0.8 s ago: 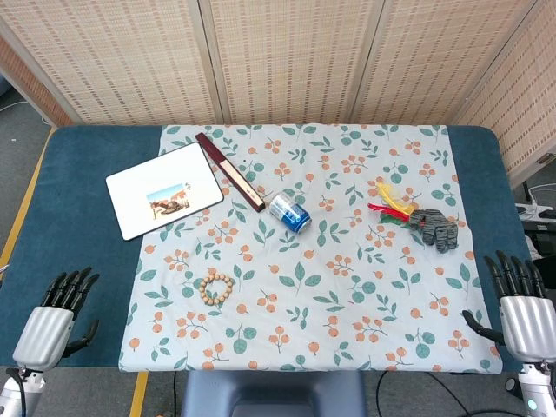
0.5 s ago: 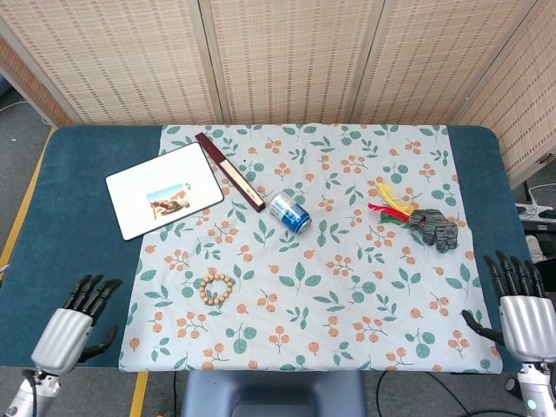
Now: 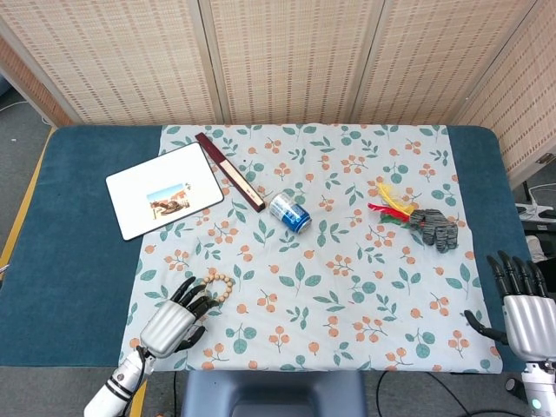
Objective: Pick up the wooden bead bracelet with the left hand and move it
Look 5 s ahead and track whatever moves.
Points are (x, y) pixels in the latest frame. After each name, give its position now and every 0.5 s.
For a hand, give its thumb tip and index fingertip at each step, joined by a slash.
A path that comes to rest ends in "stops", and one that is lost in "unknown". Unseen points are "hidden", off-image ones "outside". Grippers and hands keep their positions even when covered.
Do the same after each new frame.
wooden bead bracelet: (215, 289) (215, 289) (215, 289) (178, 252) (142, 224) (123, 225) (142, 189) (144, 221) (148, 232) (154, 235) (158, 238)
left robot hand: (204, 328)/(218, 301) (212, 313)/(224, 289) (209, 304)/(214, 293) (178, 260)/(178, 249) (146, 225)/(146, 219) (115, 219)/(131, 231) (115, 182)/(149, 199) (125, 209)/(149, 233) (136, 224)/(155, 243) (146, 227)/(160, 246) (148, 228)/(166, 249)

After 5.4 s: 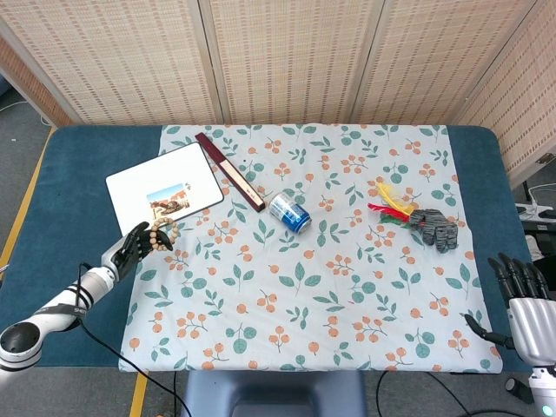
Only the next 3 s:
wooden bead bracelet: (164, 234) (165, 238) (169, 247) (180, 272) (192, 301) (190, 303) (191, 297)
left robot hand: (147, 223)/(172, 249) (152, 231)/(173, 253) (159, 242)/(177, 260) (175, 277)/(188, 278) (193, 319)/(200, 297) (191, 322)/(197, 295) (194, 316)/(198, 285)

